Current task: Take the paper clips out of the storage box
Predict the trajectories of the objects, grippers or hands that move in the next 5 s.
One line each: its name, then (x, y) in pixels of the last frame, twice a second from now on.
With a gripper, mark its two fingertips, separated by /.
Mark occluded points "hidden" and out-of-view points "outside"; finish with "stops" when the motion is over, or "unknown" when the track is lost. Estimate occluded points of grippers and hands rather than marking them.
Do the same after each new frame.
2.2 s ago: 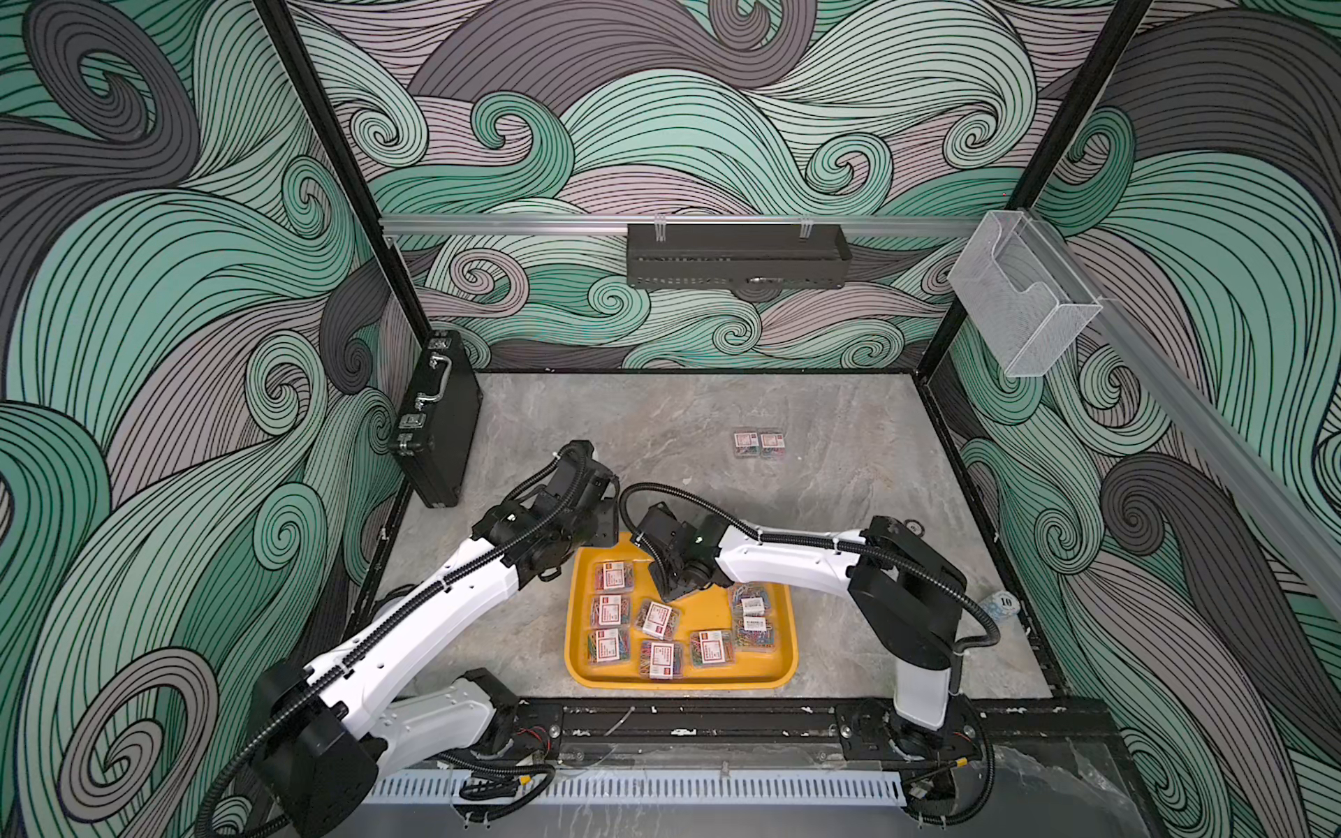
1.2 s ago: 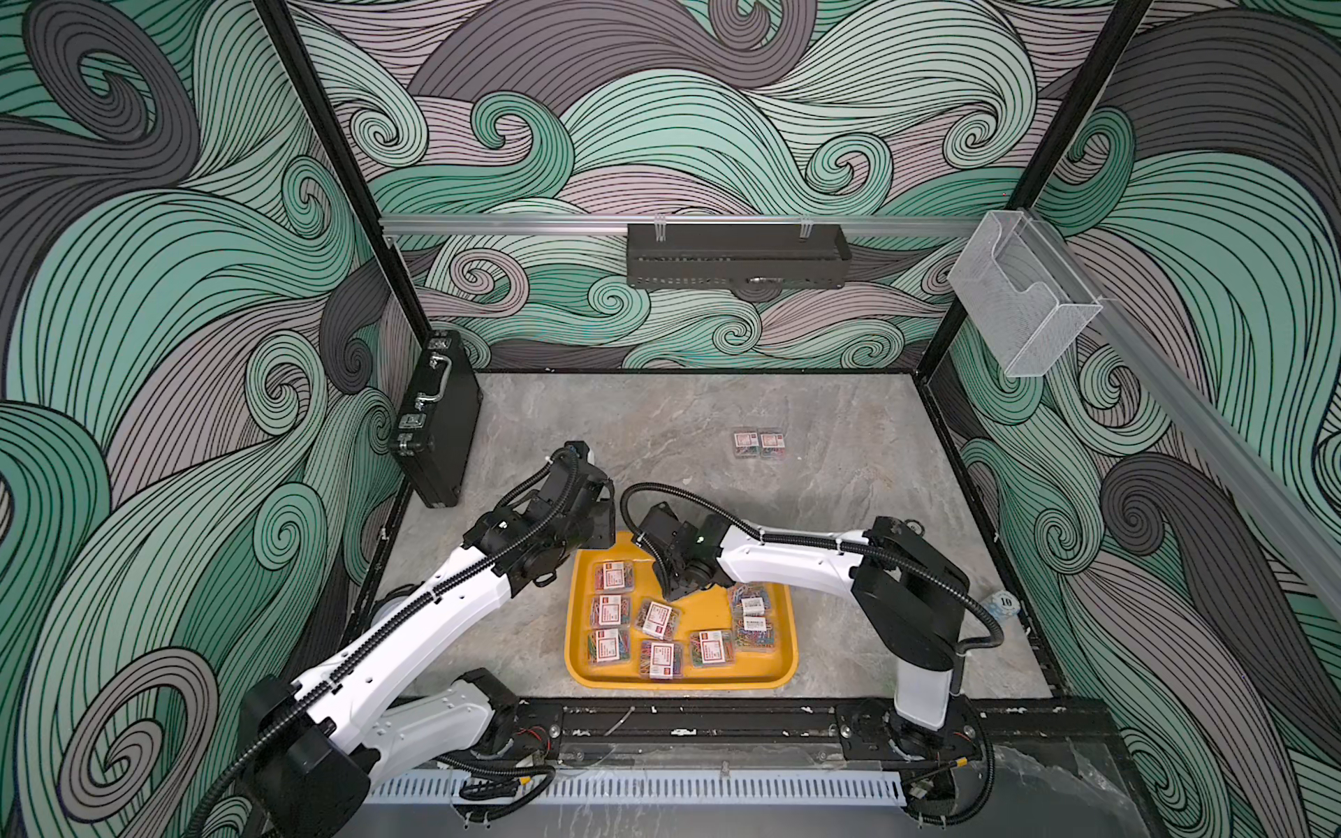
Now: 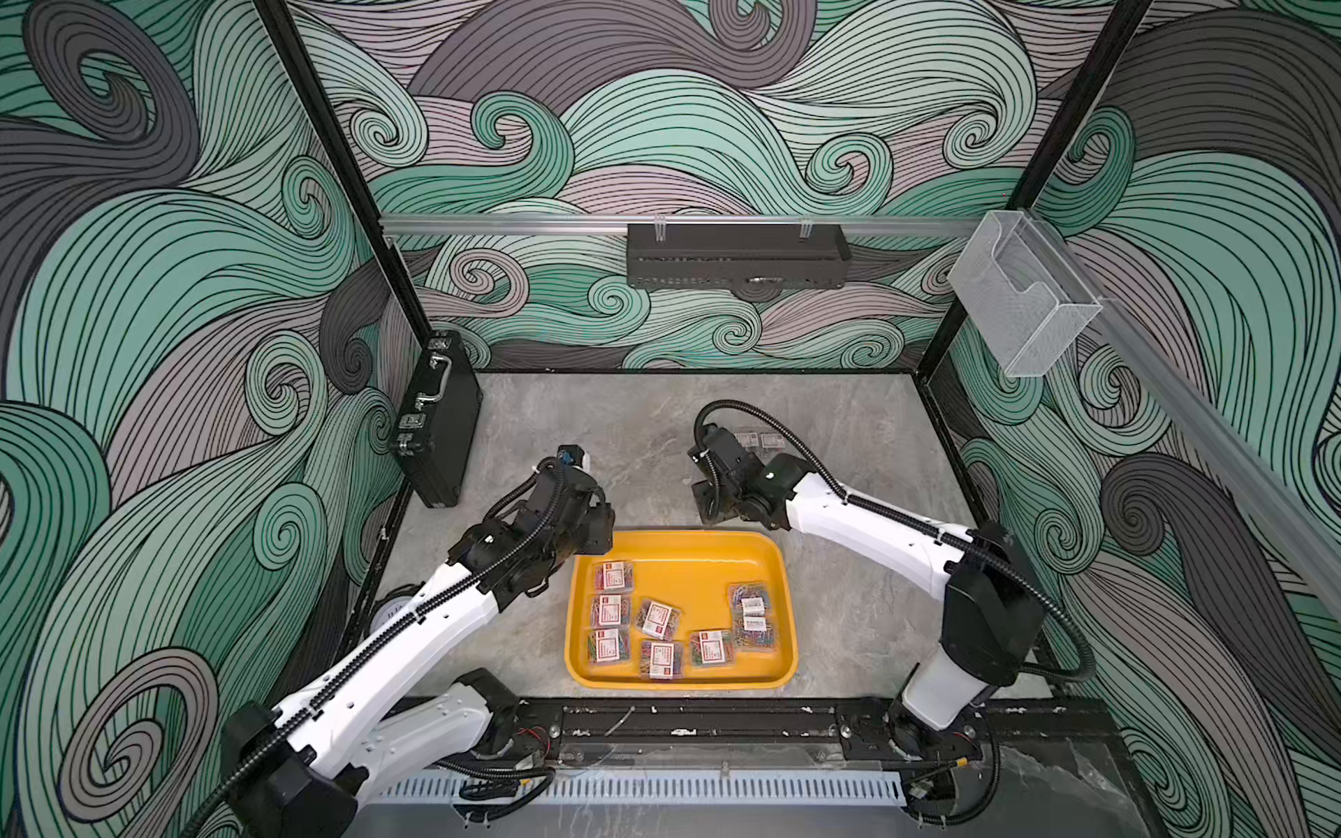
robot's right gripper: (701, 500)/(727, 492) (705, 463)/(730, 457) (706, 448)/(729, 444) (707, 445)/(730, 442) (704, 441)/(727, 439) (704, 438)/(731, 437) stops

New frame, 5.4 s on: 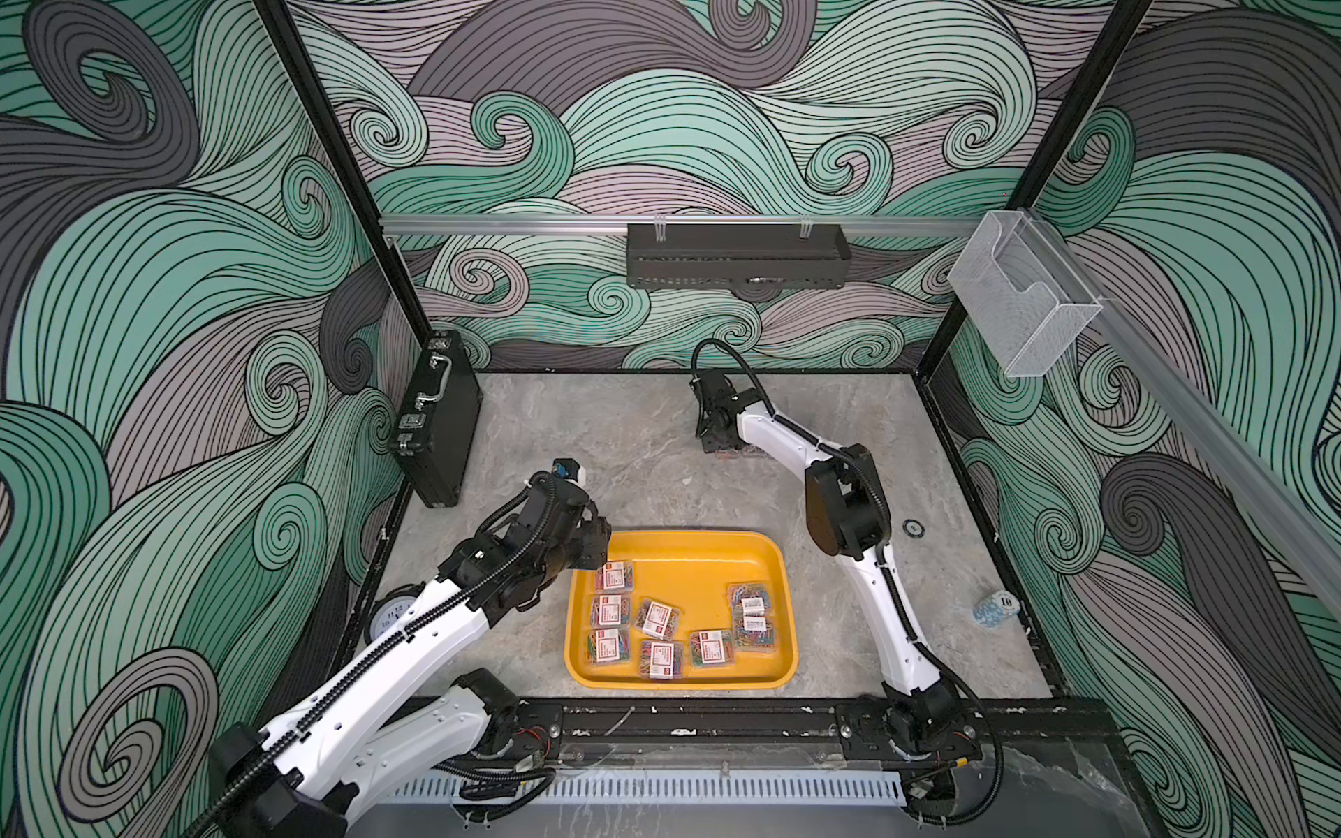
robot's left gripper: (577, 529)/(609, 530) (577, 530)/(609, 531) (582, 533)/(614, 534) (592, 554)/(624, 552) (592, 570)/(632, 565) (591, 567)/(631, 562) (592, 575)/(631, 569) (600, 576)/(634, 572) (631, 570)/(663, 571) stops
robot's right gripper: (715, 439)/(740, 434) (717, 437)/(741, 432) (718, 429)/(744, 424) (739, 447)/(766, 441) (751, 468)/(779, 463) (757, 475)/(786, 470) (758, 477)/(788, 472) (761, 480)/(791, 475) (765, 478)/(795, 473) (757, 484)/(787, 478) (751, 486)/(781, 477)

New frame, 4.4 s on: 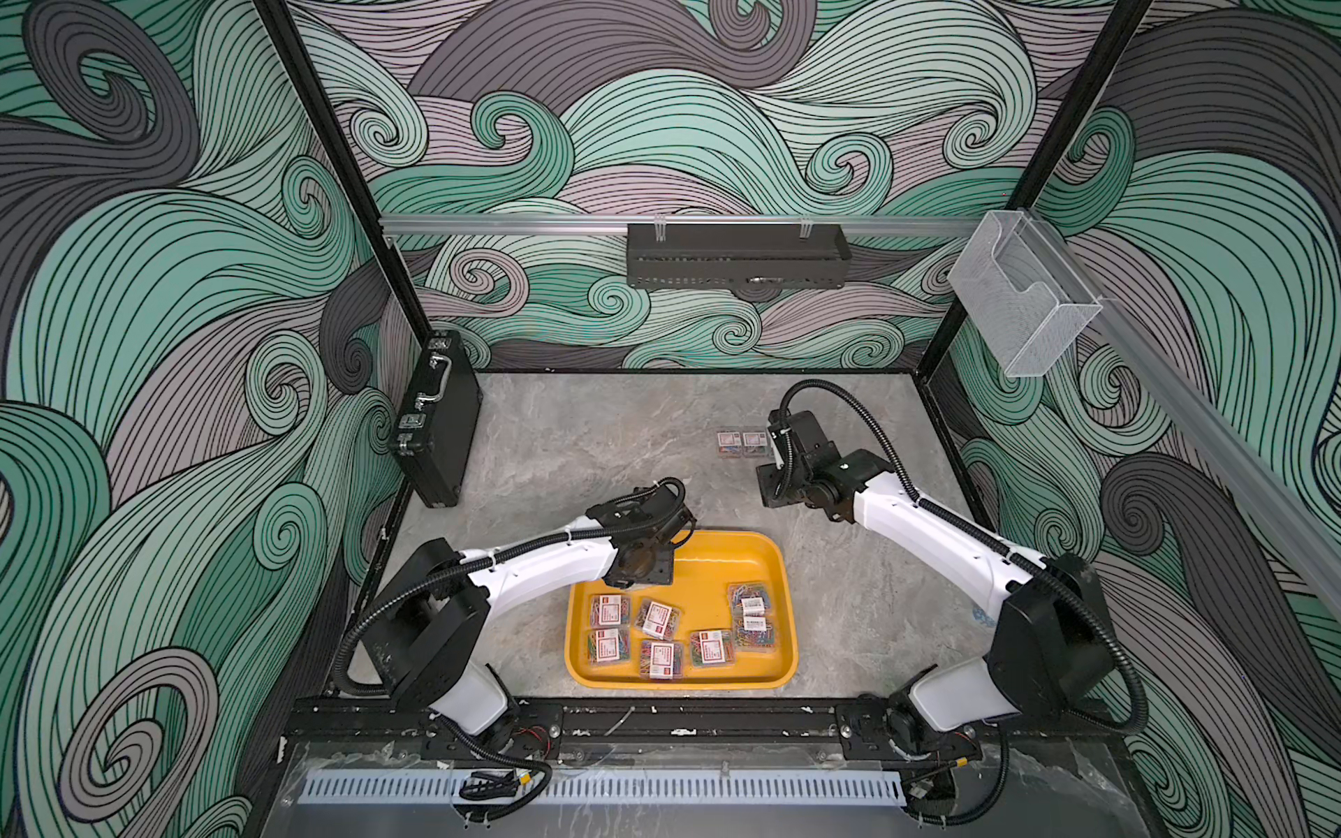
clear paper clip box with red label: hidden hidden hidden (694, 574) (694, 574) hidden hidden hidden hidden (710, 534) hidden
robot's left gripper: (628, 568)/(663, 569) (620, 575)/(655, 576) (641, 571)/(673, 574) (676, 567)/(707, 575) (648, 534)/(681, 539) (588, 516)/(623, 515) (581, 526)/(616, 525) stops
robot's right gripper: (761, 483)/(791, 477) (751, 485)/(781, 477) (748, 487)/(778, 478) (744, 495)/(773, 483) (714, 530)/(741, 513) (681, 573)/(704, 552) (683, 585)/(708, 562) (687, 585)/(707, 568) (690, 576)/(710, 559) (713, 534)/(736, 522) (761, 478)/(785, 473)

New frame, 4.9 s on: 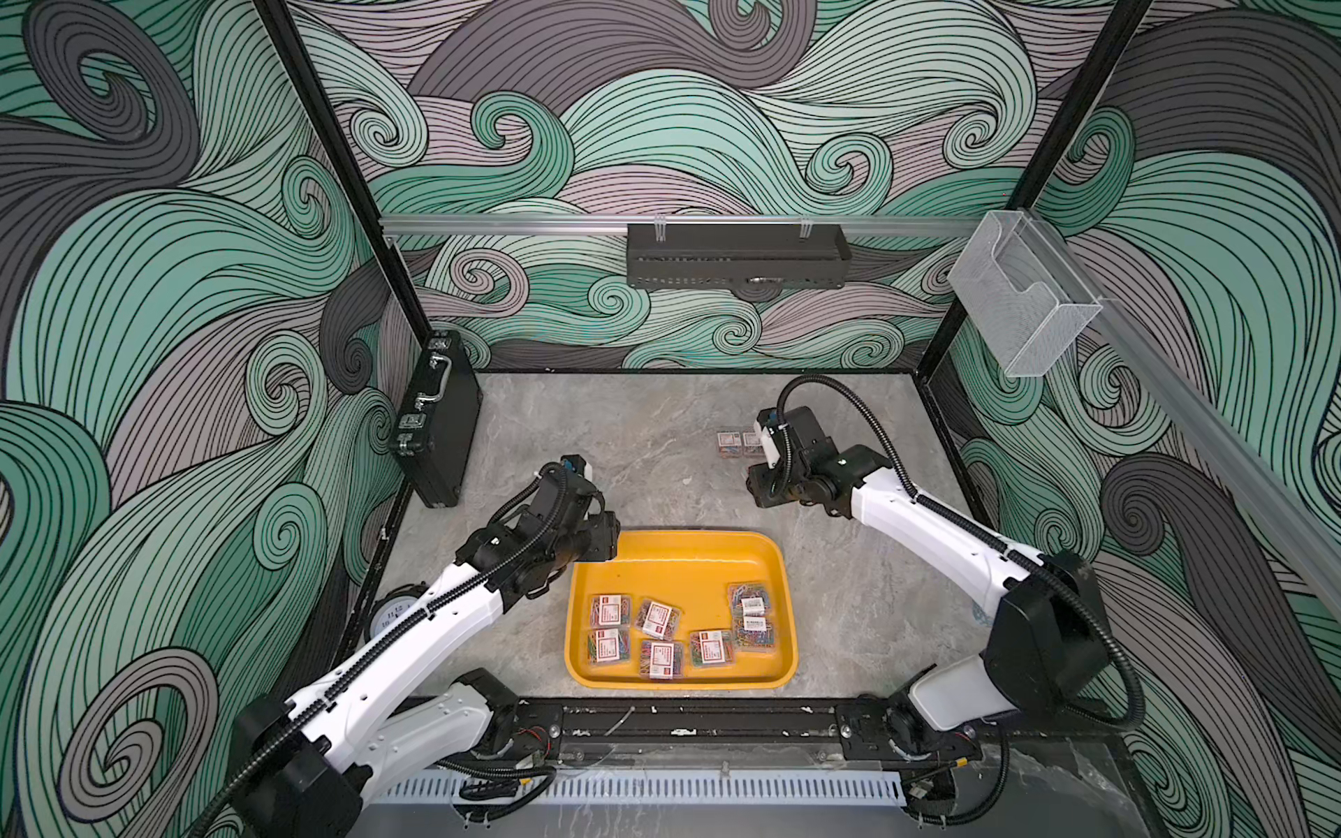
robot's left gripper: (582, 528)/(618, 527) (581, 528)/(616, 527) (574, 533)/(610, 531) (573, 535)/(608, 534) (572, 536)/(607, 535) (570, 536)/(606, 535) (570, 536)/(606, 535) (574, 537)/(610, 537) (585, 541)/(620, 541) (604, 582)/(640, 586) (616, 623)/(650, 632)
robot's right gripper: (750, 485)/(775, 479) (793, 447)/(818, 445) (801, 438)/(823, 436) (799, 440)/(821, 438) (795, 436)/(817, 435) (794, 438)/(819, 437) (793, 438)/(820, 437) (798, 436)/(824, 435) (798, 435)/(826, 434) (780, 445)/(808, 442) (781, 450)/(809, 447)

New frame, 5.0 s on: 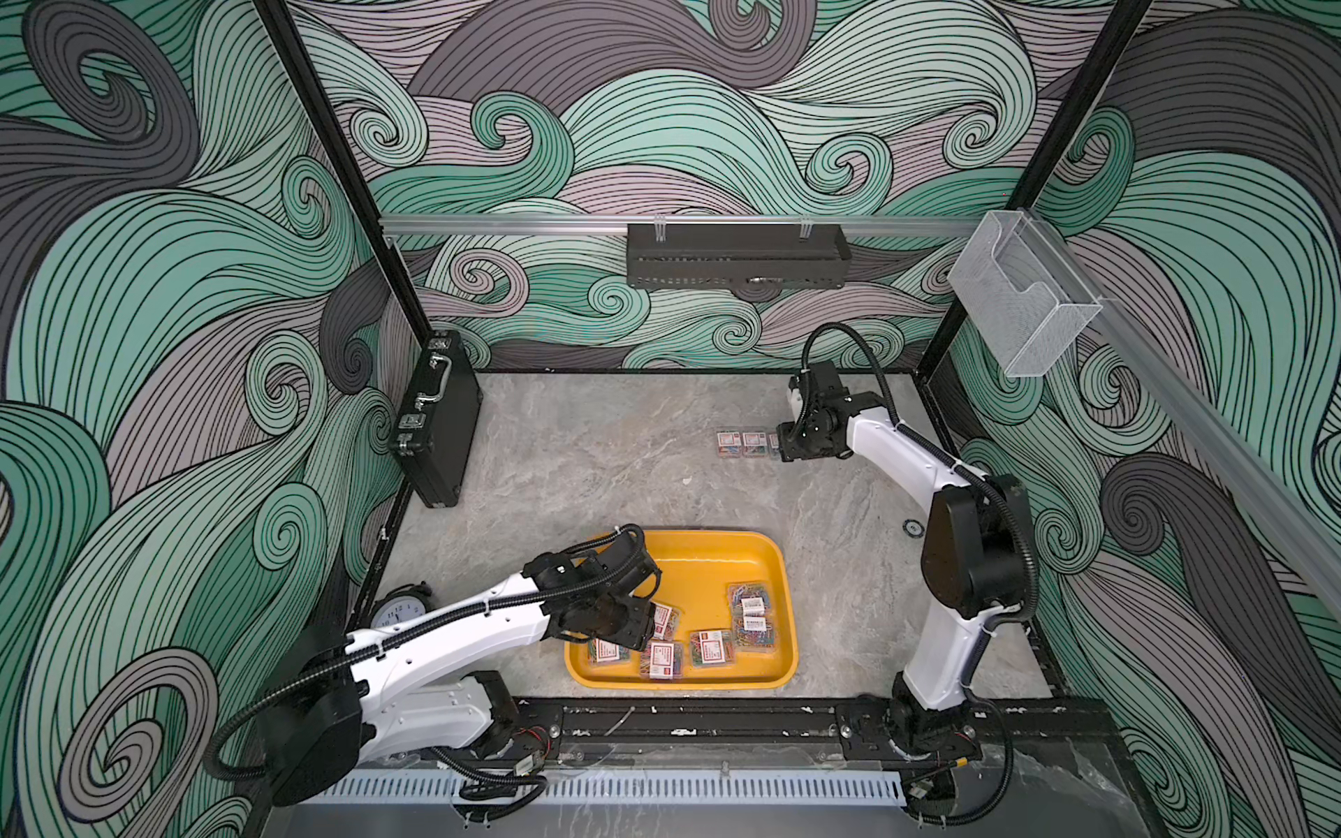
clear paper clip box with red label: (658, 620) (658, 620) hidden hidden (654, 599) (654, 599) (654, 599) (654, 599) (657, 592) (670, 585) hidden
robot's left gripper: (618, 624)/(651, 633) (636, 633)/(658, 641) (651, 642)/(671, 650) (665, 639)/(684, 646) (677, 589)/(696, 595) (654, 567)/(683, 576) (638, 585)/(670, 594) (637, 592)/(666, 601) (649, 589)/(673, 594) (659, 582)/(690, 581) (671, 594)/(702, 594)

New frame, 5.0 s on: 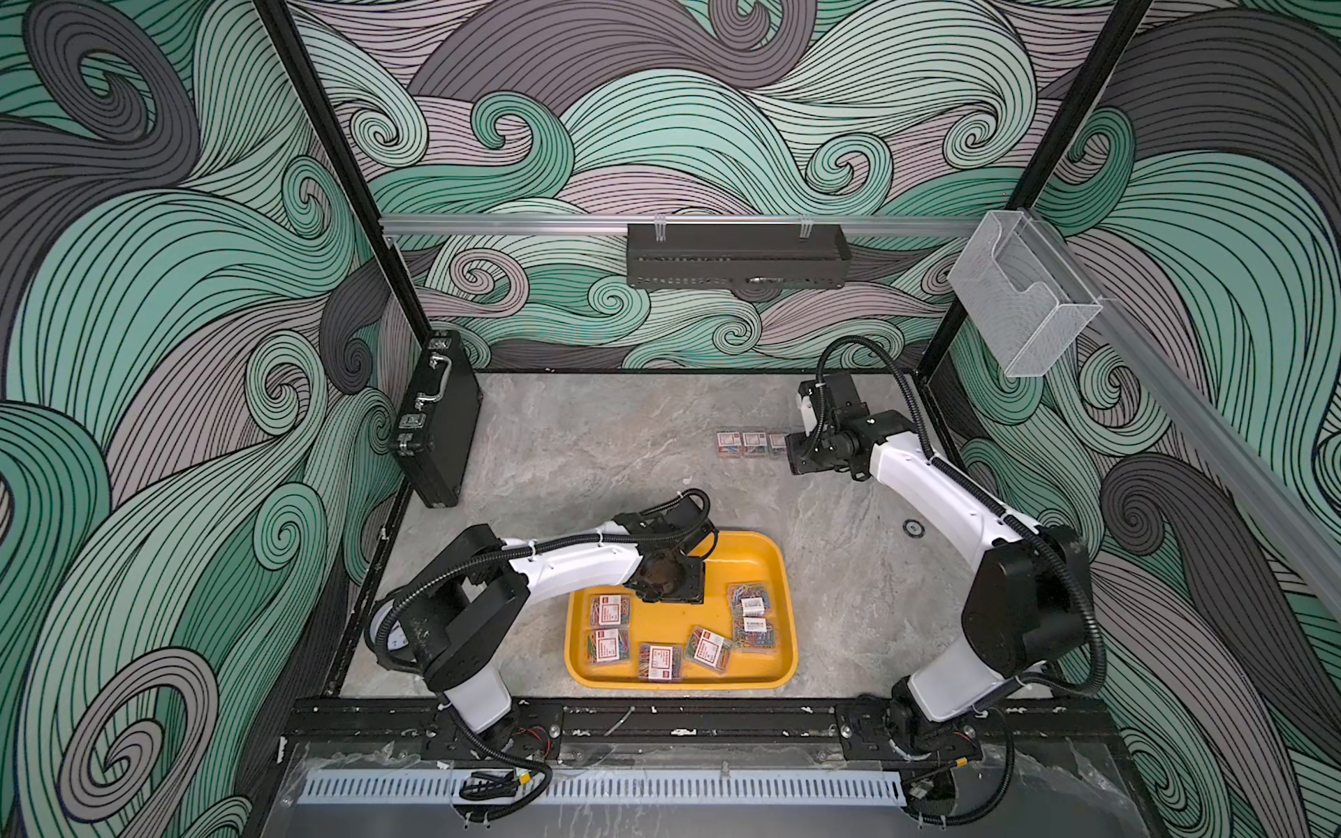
robot's left gripper: (670, 594)/(701, 594) (651, 554)/(682, 554) (587, 514)/(618, 508) (571, 519)/(602, 511) stops
robot's right gripper: (789, 457)/(820, 452) (780, 458)/(811, 451) (737, 504)/(768, 492) (677, 575)/(706, 560) (665, 583)/(695, 567) (666, 587)/(695, 572) (667, 588)/(694, 573) (668, 589)/(695, 575) (670, 586)/(695, 571) (668, 567)/(694, 552) (689, 523)/(717, 511)

